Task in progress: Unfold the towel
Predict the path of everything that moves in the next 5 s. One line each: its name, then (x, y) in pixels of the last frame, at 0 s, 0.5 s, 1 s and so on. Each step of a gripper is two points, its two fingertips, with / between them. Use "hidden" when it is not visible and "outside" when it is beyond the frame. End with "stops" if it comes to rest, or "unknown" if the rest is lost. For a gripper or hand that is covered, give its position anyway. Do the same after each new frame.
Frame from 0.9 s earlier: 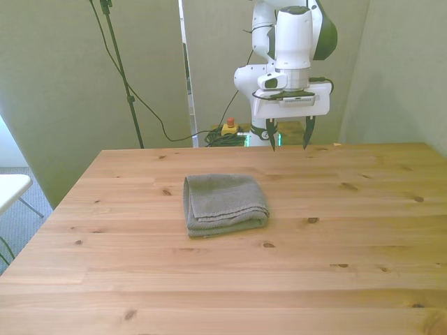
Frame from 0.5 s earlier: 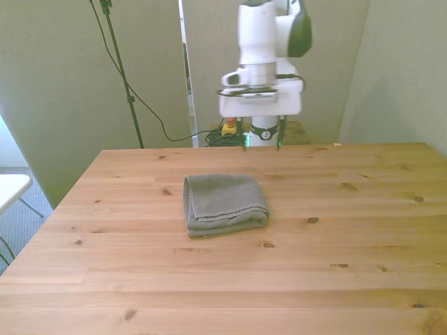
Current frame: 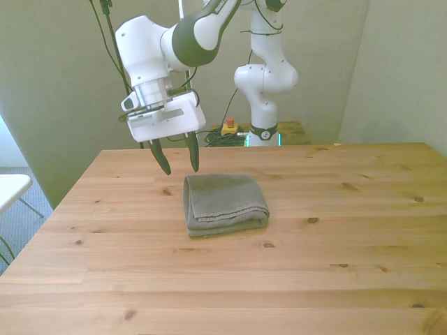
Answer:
gray towel: (224, 204) (224, 204) (224, 204) (224, 204) (224, 204) (224, 203) (231, 203) (256, 208) (291, 212) (300, 214) (299, 216)
gripper: (170, 171)/(195, 168) (186, 177)/(208, 167) (180, 185)/(201, 176) (187, 188)/(206, 180) (192, 187)/(203, 182) (196, 184)/(198, 183) (220, 169)/(220, 169) (295, 171)/(295, 171) (349, 176)/(349, 176) (350, 165)/(350, 165) (309, 182)/(322, 169)

